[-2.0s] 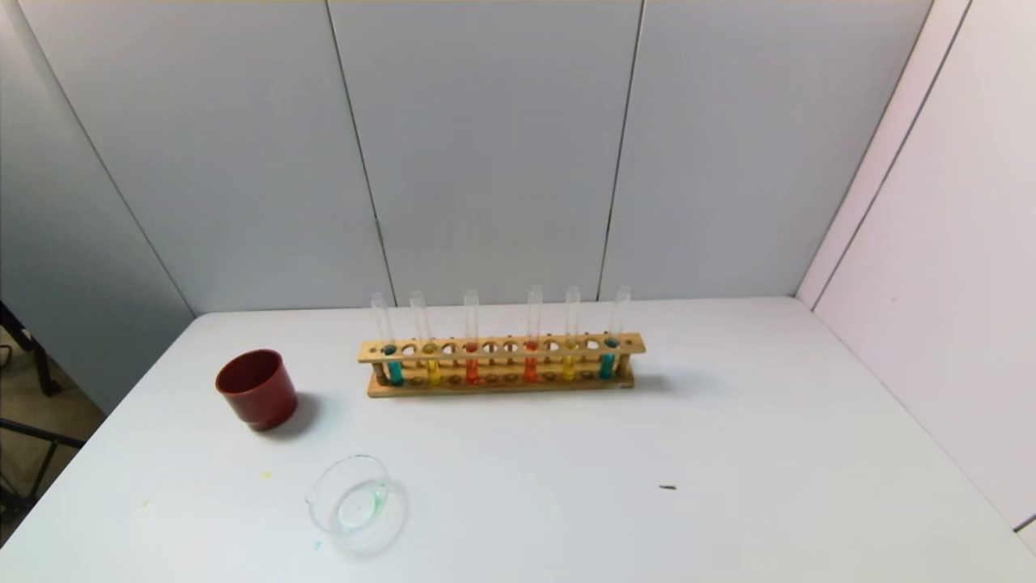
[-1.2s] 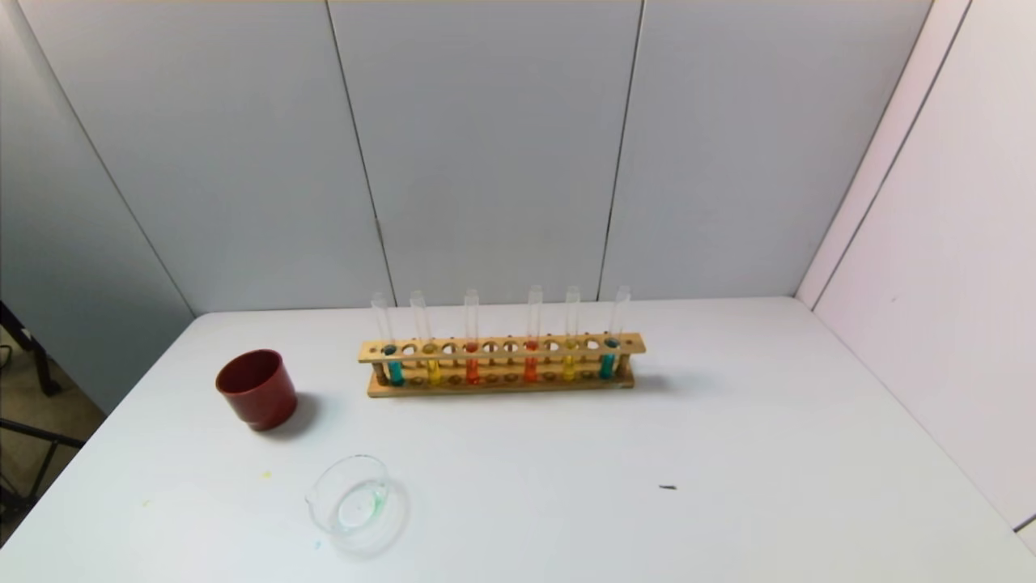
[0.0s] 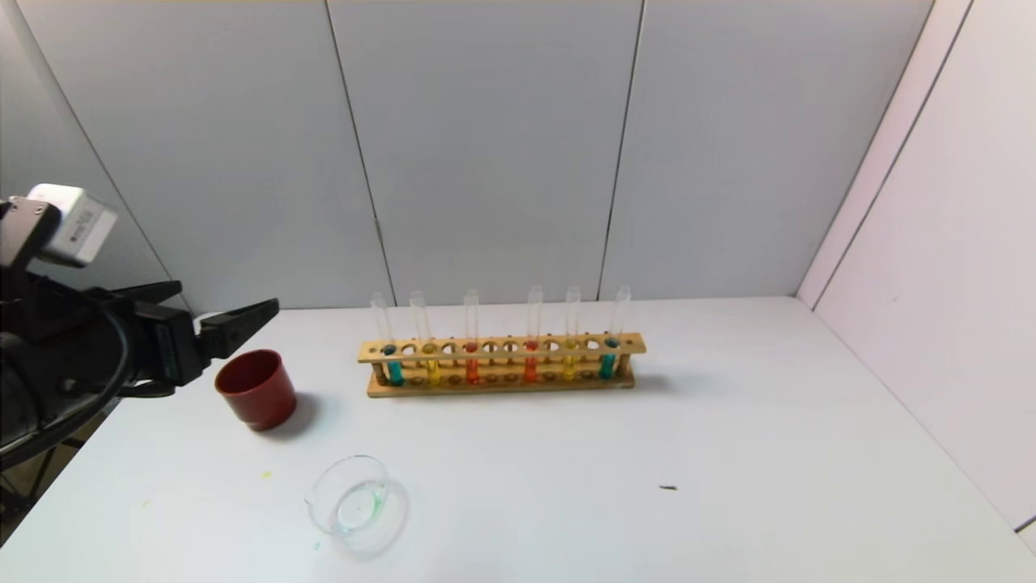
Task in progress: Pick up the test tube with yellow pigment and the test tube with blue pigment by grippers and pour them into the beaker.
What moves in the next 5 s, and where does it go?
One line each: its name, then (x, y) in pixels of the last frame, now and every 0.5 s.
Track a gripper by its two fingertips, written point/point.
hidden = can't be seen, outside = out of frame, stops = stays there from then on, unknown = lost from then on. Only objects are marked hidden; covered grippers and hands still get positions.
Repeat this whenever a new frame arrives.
test tube with blue liquid: (387, 340) (387, 340) (387, 340) (387, 340) (387, 340) (386, 340) (384, 339) (382, 339) (377, 328) (364, 302) (330, 281)
robot's left gripper: (164, 286)/(257, 300) (260, 290)/(339, 302) (321, 313)/(392, 328) (337, 322)/(404, 335) (344, 315)/(409, 327) (345, 310)/(401, 320) (368, 315)/(379, 317) (368, 314)/(378, 316) (363, 307)/(373, 309) (355, 284)/(366, 287) (338, 249)/(350, 251)

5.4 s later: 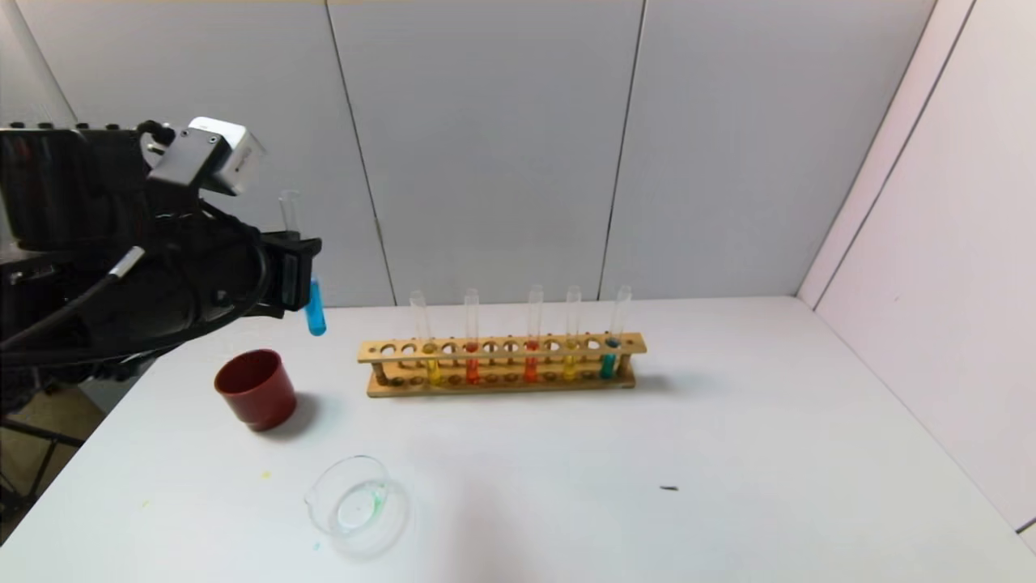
test tube with blue liquid: (303, 264) (234, 331) (227, 397) (242, 443) (254, 483) hidden hidden hidden (259, 534) (246, 531) (244, 530)
robot's left gripper: (305, 230)/(319, 233) (238, 284)/(254, 289) (228, 348)/(244, 356) (252, 399)/(265, 410) (273, 438)/(283, 449) (285, 476)/(293, 489) (283, 500)/(290, 513) (289, 496)/(295, 510) (289, 499)/(294, 513) (277, 498)/(281, 512) (277, 495)/(280, 510)

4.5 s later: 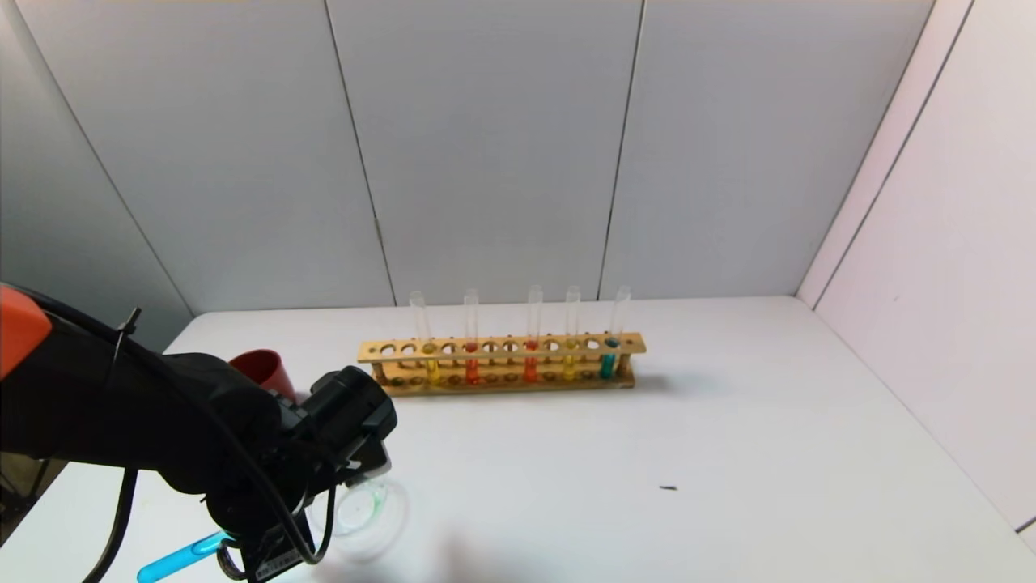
test tube with blue liquid: (246, 531) (244, 530) (243, 527) (243, 525) (244, 520) (248, 517) (256, 513) (263, 511) stops
robot's left gripper: (277, 499)/(281, 513) (277, 495)/(280, 510) (277, 493)/(280, 508) (277, 495)/(279, 510) (281, 491)/(282, 506) (285, 485)/(286, 501) (292, 489)/(292, 504) (300, 493)/(299, 508) stops

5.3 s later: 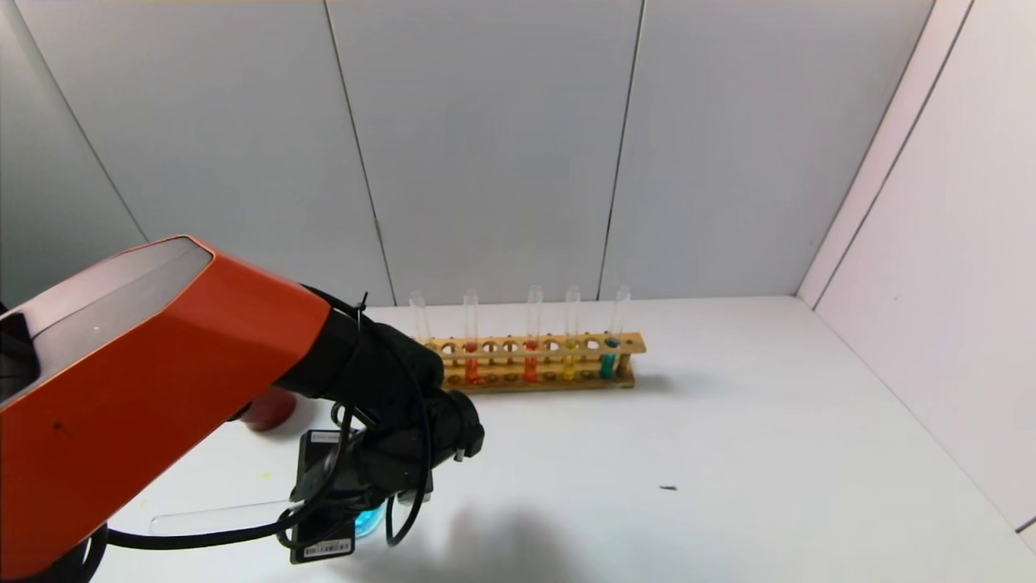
test tube with blue liquid: (270, 510) (246, 492) (224, 462) (217, 358) (241, 288) (256, 302) (264, 308) (271, 313) (274, 309) (275, 303) (277, 296)
robot's left gripper: (305, 493)/(304, 508) (305, 476)/(306, 491) (266, 424)/(273, 437) (231, 315)/(243, 321) (243, 251)/(256, 255) (258, 266)/(270, 269) (269, 285)/(280, 287) (272, 283)/(283, 285) (276, 277)/(286, 279) (279, 271)/(289, 273) (279, 266)/(289, 268)

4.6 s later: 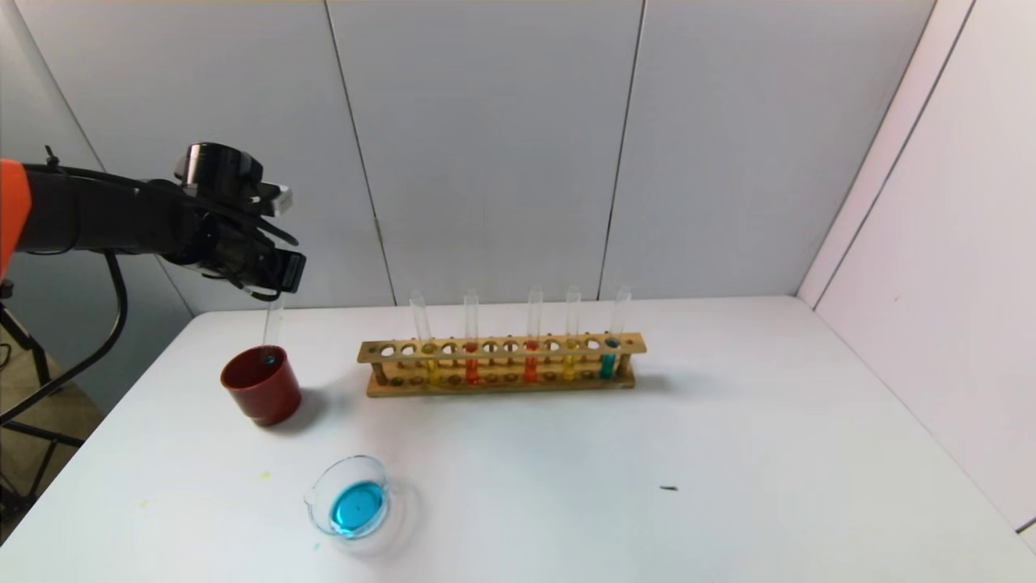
test tube with blue liquid: (275, 301) (277, 295) (275, 297) (270, 310) (269, 325) (271, 338) (274, 342) (277, 345) hidden hidden hidden
robot's left gripper: (278, 270)/(289, 272) (279, 262)/(290, 264) (279, 265)/(289, 267) (274, 276)/(285, 278) (274, 291)/(284, 293) (271, 304)/(282, 306) (255, 301)/(291, 306) (234, 296)/(305, 308) (259, 311)/(336, 325) (295, 315)/(375, 324) (328, 304)/(402, 310)

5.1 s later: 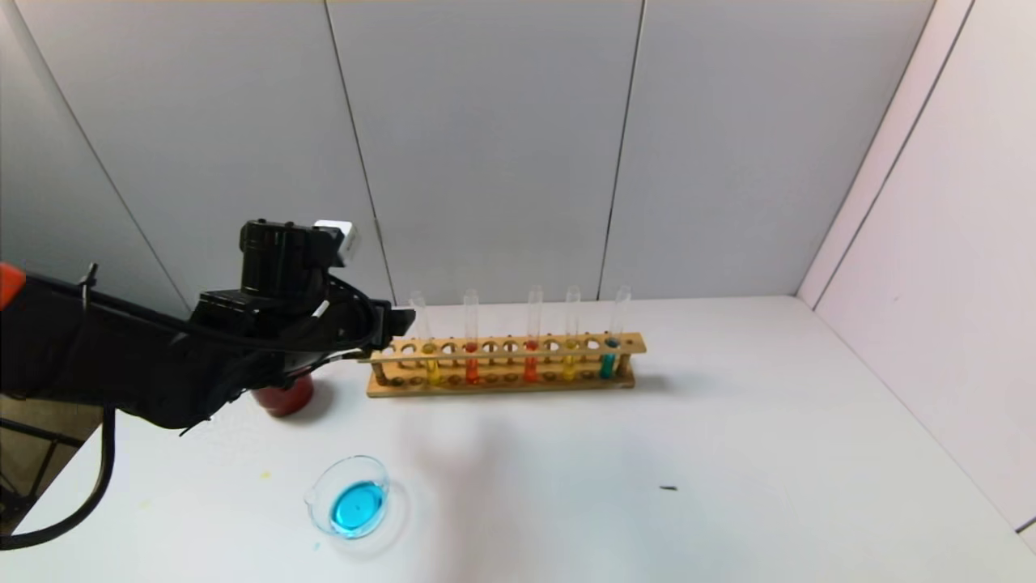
test tube with yellow liquid: (426, 338) (426, 338) (426, 338) (426, 337) (426, 336) (423, 316) (417, 285) (373, 278) (247, 349) (210, 426) (222, 478)
robot's left gripper: (336, 301)/(409, 307) (367, 302)/(436, 309) (386, 301)/(453, 309) (420, 312)/(443, 314) (425, 312)/(435, 314) (418, 286)/(429, 287) (412, 257)/(423, 258) (375, 234)/(387, 236) (249, 296)/(264, 300) (226, 369)/(239, 377) (254, 439)/(263, 451)

